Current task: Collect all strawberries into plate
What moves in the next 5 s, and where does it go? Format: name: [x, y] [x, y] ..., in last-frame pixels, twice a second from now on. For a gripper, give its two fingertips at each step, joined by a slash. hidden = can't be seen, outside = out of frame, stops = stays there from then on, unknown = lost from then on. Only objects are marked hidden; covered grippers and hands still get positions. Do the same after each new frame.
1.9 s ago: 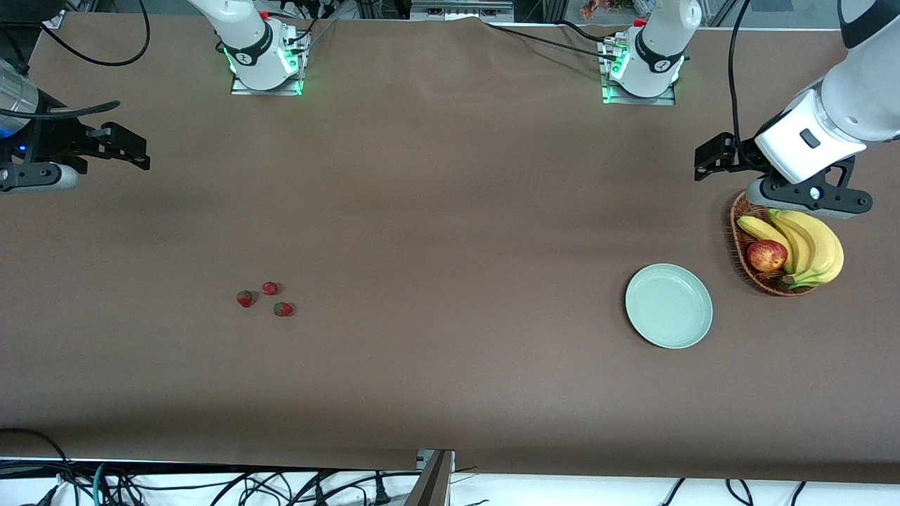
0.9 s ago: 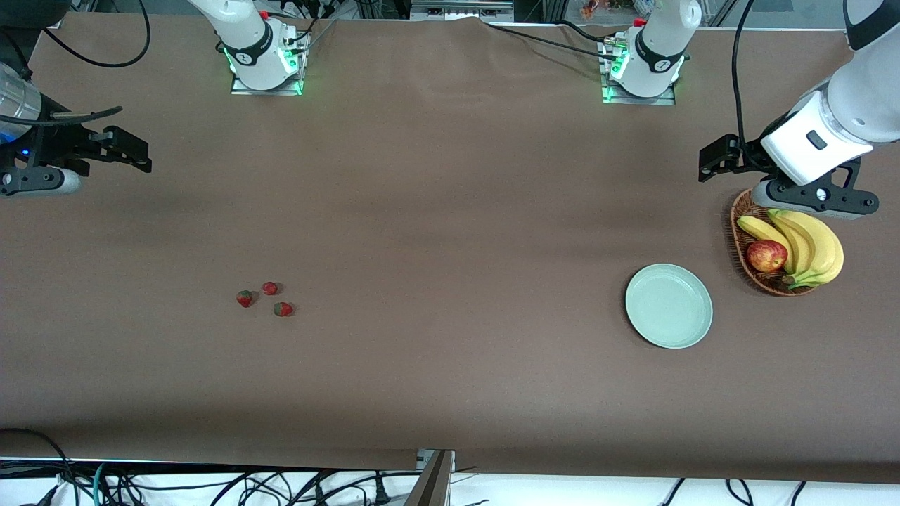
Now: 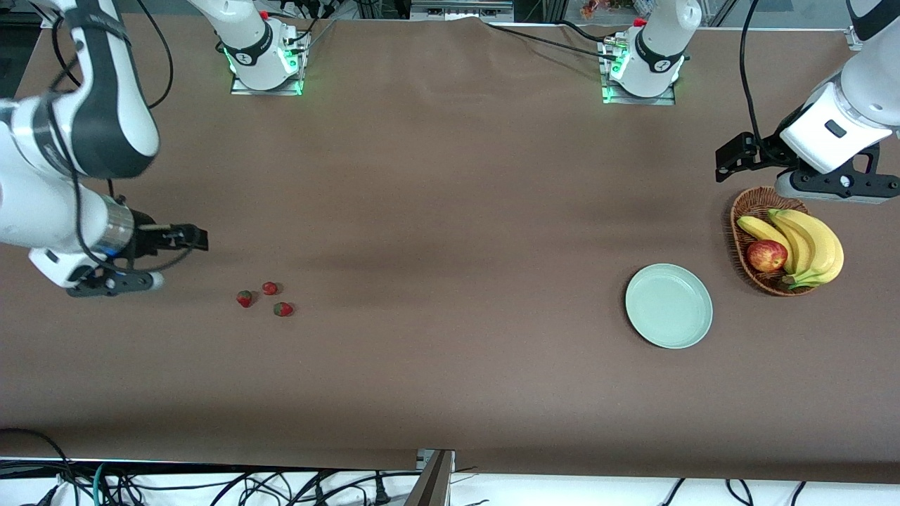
robot's left gripper: [718, 177]/[774, 182] [714, 171]/[771, 176] [715, 171]/[771, 176] [715, 171]/[771, 175] [715, 171]/[771, 175] [715, 171]/[771, 175] [715, 171]/[771, 175] [713, 170]/[769, 175] [709, 168]/[765, 173] stops
robot's right gripper: [156, 249]/[202, 245] [189, 290]/[231, 285] [207, 308]/[245, 305] [214, 306]/[251, 302] [220, 305]/[251, 302] [230, 303]/[246, 302] [232, 303]/[244, 302] [262, 315]/[275, 315] [403, 280]/[415, 283] [454, 261]/[466, 264] [450, 258]/[479, 265]

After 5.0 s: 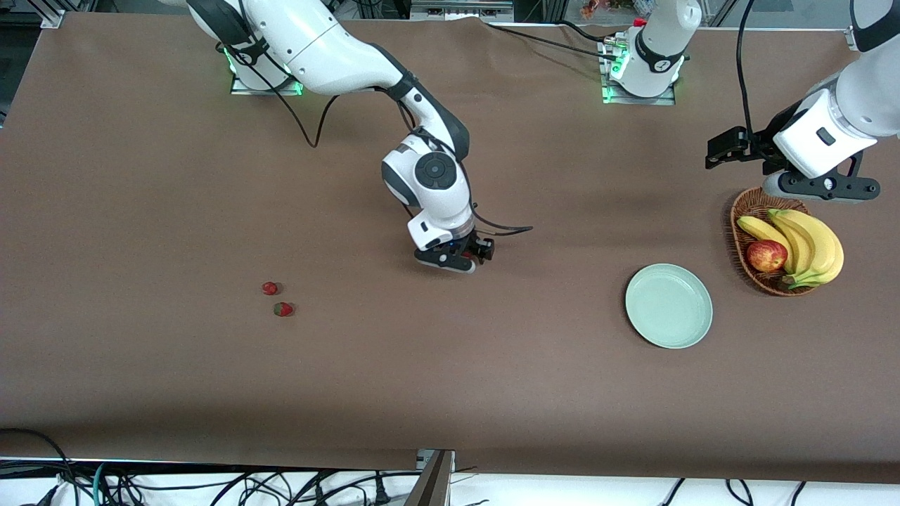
red strawberry: [283, 309] [283, 309] hidden hidden hidden hidden hidden hidden hidden [477, 263] [483, 261]
robot's left gripper: [707, 164]/[760, 169] [684, 171]/[733, 177] [568, 226]/[610, 228] [475, 249]/[512, 241] [449, 247]/[482, 241] [454, 250]/[478, 245] [458, 252]/[471, 250] [467, 257]/[479, 255] [541, 261]/[555, 261] [604, 270]/[616, 276] [640, 288]/[649, 298]
robot's right gripper: [454, 255]/[480, 261] [357, 299]/[395, 303] [262, 317]/[302, 318] [261, 311]/[300, 312] [266, 309]/[303, 310] [278, 309]/[297, 310] [281, 310]/[296, 310] [317, 304]/[332, 304] [374, 294]/[389, 296] [455, 269]/[469, 273] [478, 258]/[492, 261]

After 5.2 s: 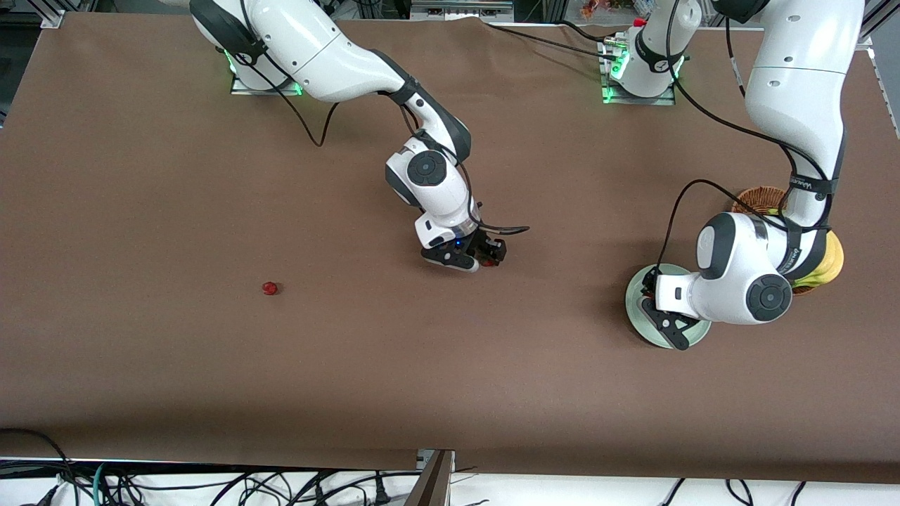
robot's left gripper: [645, 290]/[653, 300] [644, 289]/[653, 300] [636, 280]/[660, 309] [577, 255]/[613, 274] [509, 240]/[547, 238] [461, 257]/[492, 239] [468, 267]/[498, 247] [474, 269]/[503, 249] [481, 263]/[496, 254] [484, 264]/[494, 258] [544, 252]/[556, 247]
robot's right gripper: [474, 257]/[496, 263] [420, 283]/[456, 291] [313, 300]/[353, 301] [235, 299]/[274, 300] [232, 291]/[271, 292] [240, 290]/[277, 291] [247, 289]/[283, 289] [256, 289]/[280, 289] [262, 290]/[274, 290] [264, 299]/[276, 299] [318, 294]/[331, 296]

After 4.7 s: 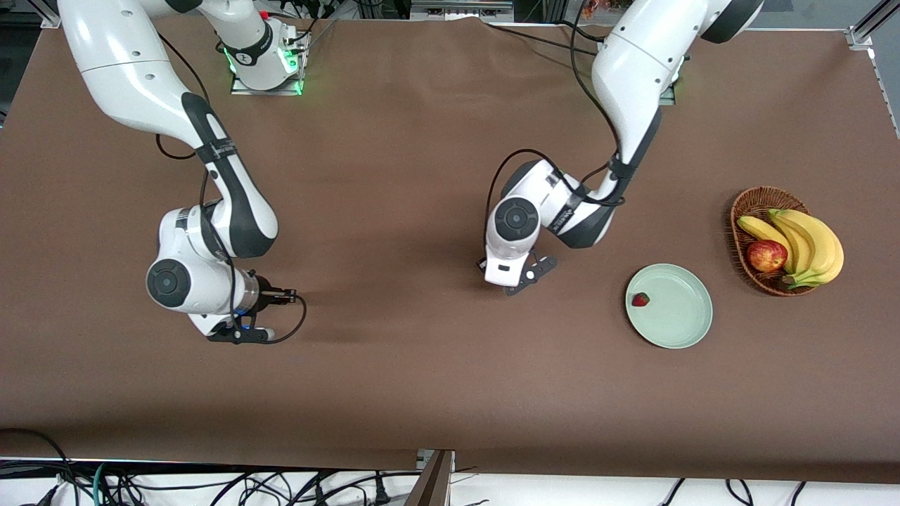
robot's left gripper: [496, 262]/[506, 255] [572, 255]/[586, 252] [649, 266]/[661, 270] [662, 288]/[671, 296] [655, 283]/[671, 299] [649, 276]/[676, 302] [578, 263]/[613, 276] [512, 253]/[551, 250] [472, 253]/[507, 241] [461, 262]/[495, 250] [461, 269]/[488, 260]
robot's right gripper: [277, 298]/[289, 299] [346, 291]/[358, 293] [434, 275]/[445, 279] [470, 259]/[483, 263] [454, 265]/[487, 274] [372, 292]/[411, 297] [288, 298]/[331, 296] [189, 290]/[238, 289] [113, 237]/[167, 236] [69, 185]/[127, 185] [65, 166]/[123, 167]

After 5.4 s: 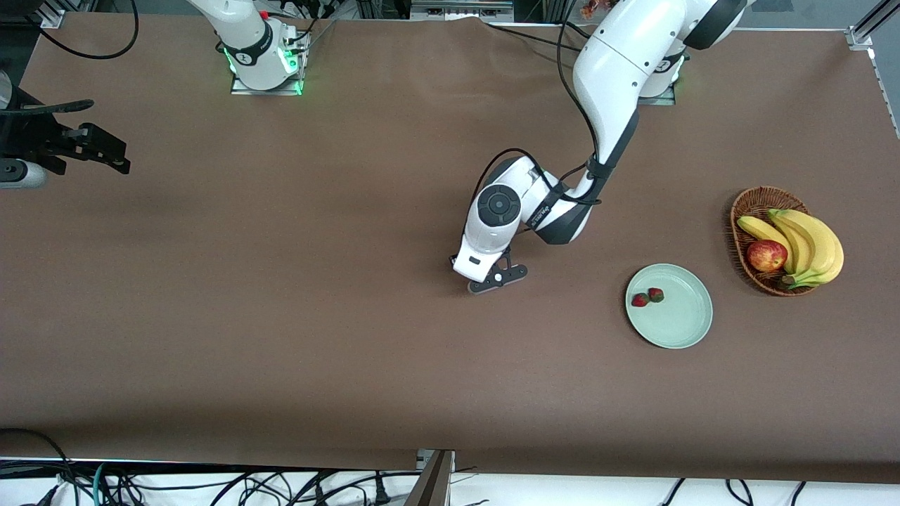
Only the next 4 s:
robot's left gripper: [468, 267]/[480, 263] [474, 265]/[485, 261] [540, 255]/[552, 255] [613, 271]/[624, 277] [650, 309]/[659, 319] [651, 308]/[665, 327] [629, 290]/[656, 323] [640, 190]/[685, 213] [699, 192]/[757, 201]

